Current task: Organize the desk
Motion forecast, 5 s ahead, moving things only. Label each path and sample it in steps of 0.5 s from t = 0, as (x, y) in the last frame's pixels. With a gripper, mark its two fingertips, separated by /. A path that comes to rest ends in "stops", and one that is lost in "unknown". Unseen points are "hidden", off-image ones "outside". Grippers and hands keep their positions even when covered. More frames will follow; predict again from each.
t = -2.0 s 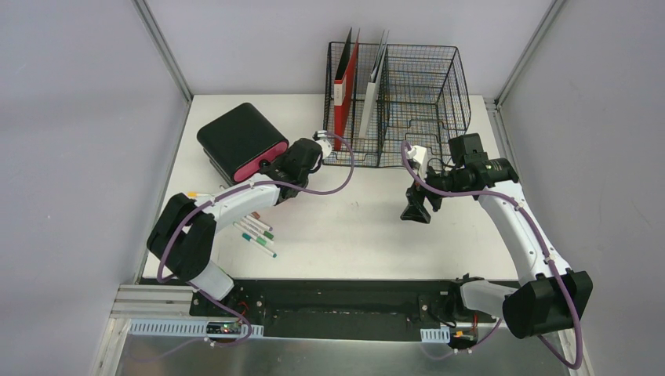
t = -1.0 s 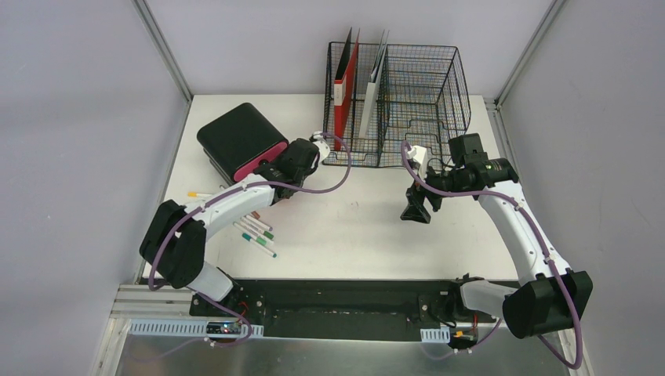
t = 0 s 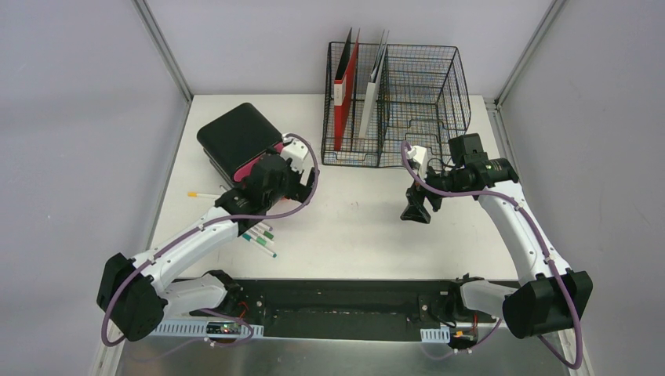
small orange-tipped item: (287, 198) hidden hidden hidden hidden hidden hidden hidden hidden (306, 183) (309, 181)
robot's left gripper: (286, 170)/(313, 183) (291, 192)/(320, 196) (285, 200)/(312, 193) (276, 202)/(294, 191) (275, 204)/(292, 192) (272, 204)/(288, 190) (270, 203)/(283, 190) (274, 203)/(276, 200) (291, 210)/(294, 208) (306, 214)/(310, 213) (310, 197)/(315, 199)

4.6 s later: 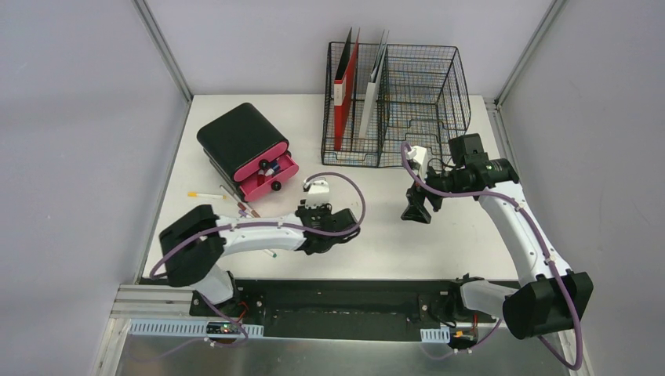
small orange-tipped item: (306, 183) (311, 181) (298, 175) (289, 173) (281, 172) (273, 172) hidden hidden hidden hidden hidden
robot's left gripper: (307, 216)/(312, 215) (305, 189)/(309, 191) (287, 175)/(291, 177) (270, 175)/(274, 178) (262, 172)/(266, 175) (260, 173)/(264, 176) (249, 171)/(260, 176) (245, 167)/(266, 175) (271, 172)/(288, 183) (291, 187)/(296, 190) (289, 194)/(289, 194)

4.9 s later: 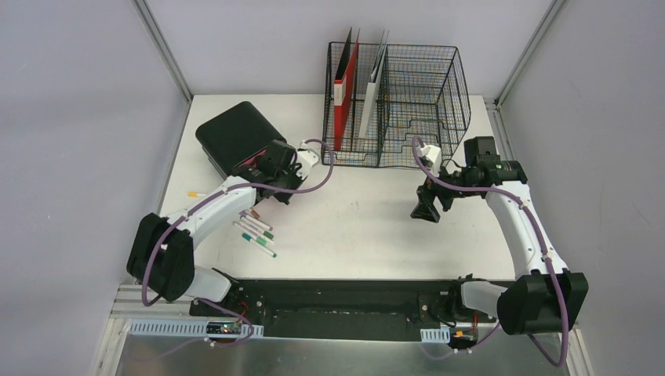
robot's left gripper: (291, 194)/(291, 194) (279, 189)/(280, 189) (267, 180)/(280, 191) (265, 171)/(282, 184) (268, 167)/(295, 180) (269, 177)/(278, 176) (257, 185)/(270, 181) (259, 190)/(270, 186) (266, 189)/(280, 184) (260, 188)/(272, 183) (264, 186)/(274, 181)

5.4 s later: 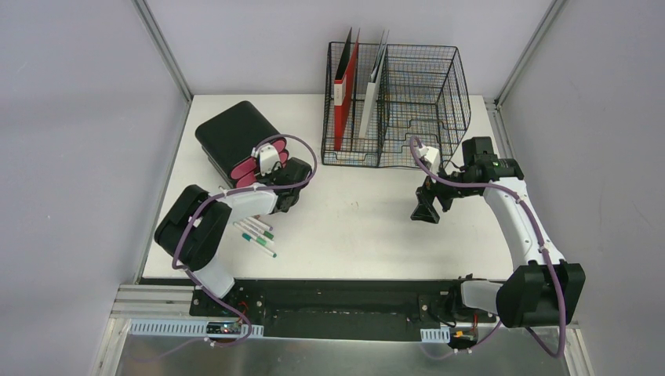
pink drawer with black knob: (263, 173) (274, 183) (279, 187) stops
robot's left gripper: (265, 184)/(271, 181) (288, 195)/(293, 194) (291, 195)/(315, 193) (294, 187)/(319, 198) (262, 216)/(287, 217) (247, 236)/(261, 229) (250, 245)/(254, 243) (255, 243)/(259, 240) (256, 245)/(260, 242) (256, 248)/(260, 246) (257, 251)/(260, 248)

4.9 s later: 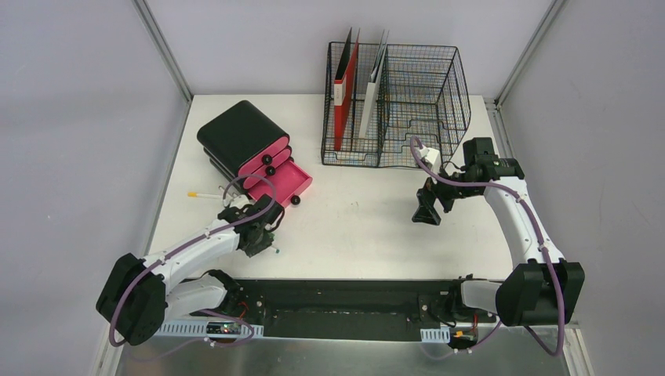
teal-capped marker: (262, 242) (262, 241) (261, 242) (260, 243) (260, 244) (261, 241) (269, 227) (290, 194) (281, 185) (279, 190) (279, 192)
robot's left gripper: (257, 249)/(260, 247) (255, 247)/(261, 243) (254, 248)/(262, 242) (256, 248)/(261, 244) (258, 246)/(262, 243) (257, 247)/(259, 245) (264, 230)/(266, 229) (287, 191)/(288, 192) (282, 180)/(284, 181) (274, 178)/(283, 186) (267, 164)/(290, 178)
robot's right gripper: (413, 219)/(422, 197) (413, 219)/(422, 197) (413, 219)/(422, 197) (413, 219)/(422, 197) (413, 219)/(423, 197) (413, 219)/(423, 197) (413, 219)/(423, 197) (413, 219)/(423, 197) (413, 219)/(423, 197) (414, 219)/(423, 197) (415, 199)/(435, 183)

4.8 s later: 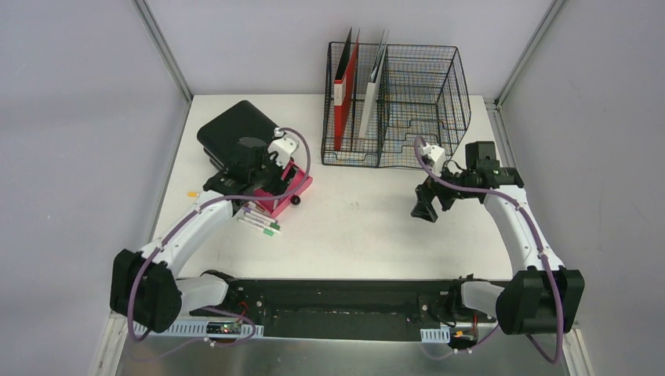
light green-capped marker: (260, 226) (260, 226) (260, 226) (260, 226) (260, 226) (259, 228) (258, 228) (258, 227) (273, 226) (312, 220) (351, 214)
robot's left gripper: (271, 169)/(289, 183) (269, 174)/(292, 183) (264, 213)/(279, 209) (249, 236)/(255, 231) (253, 231)/(260, 225) (255, 229)/(259, 226) (257, 233)/(261, 229) (261, 232)/(261, 232) (274, 229)/(274, 229) (308, 225)/(308, 225) (360, 230)/(360, 231)
robot's right gripper: (412, 213)/(426, 193) (421, 185)/(445, 173) (422, 181)/(447, 170) (422, 181)/(447, 170) (421, 181)/(447, 170) (421, 182)/(446, 170) (420, 182)/(445, 171) (414, 187)/(436, 173) (388, 201)/(398, 187) (380, 204)/(383, 195) (374, 201)/(376, 193)

